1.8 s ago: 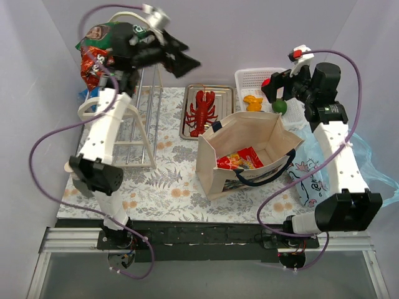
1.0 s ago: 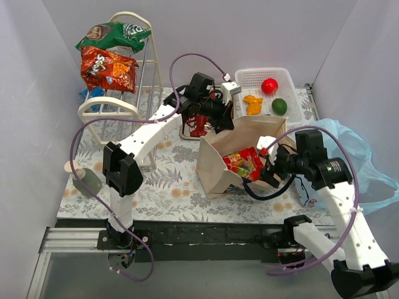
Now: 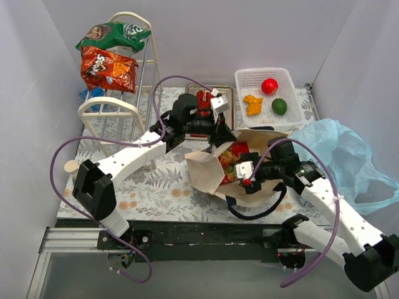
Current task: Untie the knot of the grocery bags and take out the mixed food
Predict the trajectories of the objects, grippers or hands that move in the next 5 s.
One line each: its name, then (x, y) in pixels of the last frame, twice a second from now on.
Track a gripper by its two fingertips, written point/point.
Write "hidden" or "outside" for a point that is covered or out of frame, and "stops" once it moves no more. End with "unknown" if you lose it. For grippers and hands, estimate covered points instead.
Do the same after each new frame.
red snack packet: (233, 162) (231, 160) (230, 155) (236, 140) (227, 119) (212, 99) (205, 90) (209, 98) (211, 105) (209, 103) (203, 99)
beige canvas tote bag: (237, 168) (234, 161) (233, 154) (236, 147) stops
robot's left gripper: (236, 138)/(236, 139) (229, 127)/(229, 127) (228, 125)/(228, 125) (232, 112)/(236, 119) (199, 20)/(217, 42) (191, 77)/(207, 95) (191, 74)/(207, 95) (212, 87)/(213, 88) (200, 93)/(200, 95) (201, 85)/(202, 87) (200, 79)/(201, 80)
robot's right gripper: (238, 184)/(236, 163) (228, 179)/(225, 161) (227, 160)/(227, 160) (240, 148)/(240, 148) (233, 116)/(233, 116) (217, 92)/(217, 92) (209, 83)/(209, 83) (213, 87)/(213, 87) (235, 67)/(247, 53) (218, 92)/(220, 83) (214, 95)/(214, 87)

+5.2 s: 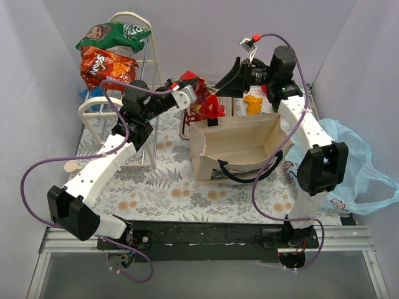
red snack packet: (202, 97) (198, 94) (194, 86) (194, 85) (195, 93) (185, 88) (158, 99) (146, 99) (135, 99) (125, 100) (118, 101)
robot's left gripper: (199, 77)/(200, 79) (200, 77)/(201, 78) (198, 72)/(198, 74) (196, 69)/(197, 71) (193, 64)/(197, 70) (118, 6)/(155, 25) (18, 11)/(69, 10) (26, 25)/(75, 24) (22, 28)/(72, 27) (23, 32)/(71, 30) (20, 38)/(68, 36)
robot's right gripper: (215, 93)/(214, 86) (210, 98)/(208, 90) (206, 88)/(206, 88) (202, 89)/(204, 78) (199, 82)/(199, 82) (198, 77)/(198, 77) (163, 94)/(163, 94) (151, 95)/(151, 95) (136, 99)/(136, 99) (136, 95)/(136, 95) (130, 95)/(130, 95)

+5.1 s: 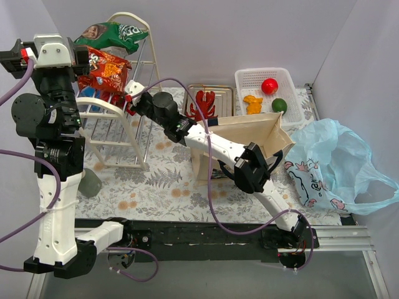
red snack packet: (117, 102) (116, 108) (120, 108) (118, 108) (117, 108) (117, 109) stops
robot's left gripper: (20, 39)/(68, 37) (22, 45)/(70, 43) (36, 45)/(83, 47) (23, 26)/(70, 25) (32, 28)/(77, 29) (43, 30)/(85, 32) (36, 33)/(80, 34) (34, 42)/(68, 40) (48, 68)/(74, 60) (47, 55)/(70, 47) (75, 69)/(85, 63)
robot's right gripper: (128, 94)/(128, 94) (126, 106)/(139, 92) (139, 112)/(151, 97) (133, 97)/(137, 93) (125, 96)/(129, 91) (119, 110)/(122, 105) (132, 124)/(142, 108) (175, 119)/(186, 99) (202, 129)/(213, 113) (206, 133)/(218, 118) (207, 135)/(219, 119)

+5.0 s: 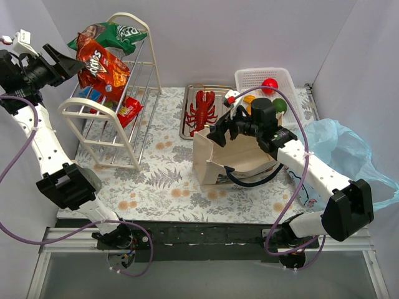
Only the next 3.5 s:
red Doritos bag: (102, 68) (100, 64) (115, 52) (128, 56) (114, 64) (105, 69) stops
robot's left gripper: (74, 69)/(85, 62) (81, 58)/(82, 58) (84, 36)/(84, 36) (107, 47)/(108, 47) (84, 59)/(84, 59) (77, 70)/(83, 66) (57, 60)/(79, 55) (121, 42)/(142, 55)
robot's right gripper: (207, 135)/(219, 119) (209, 135)/(221, 120) (209, 136)/(221, 120) (210, 136)/(222, 120) (210, 136)/(222, 120) (210, 137)/(221, 122) (213, 128)/(227, 113) (237, 115)/(258, 102)

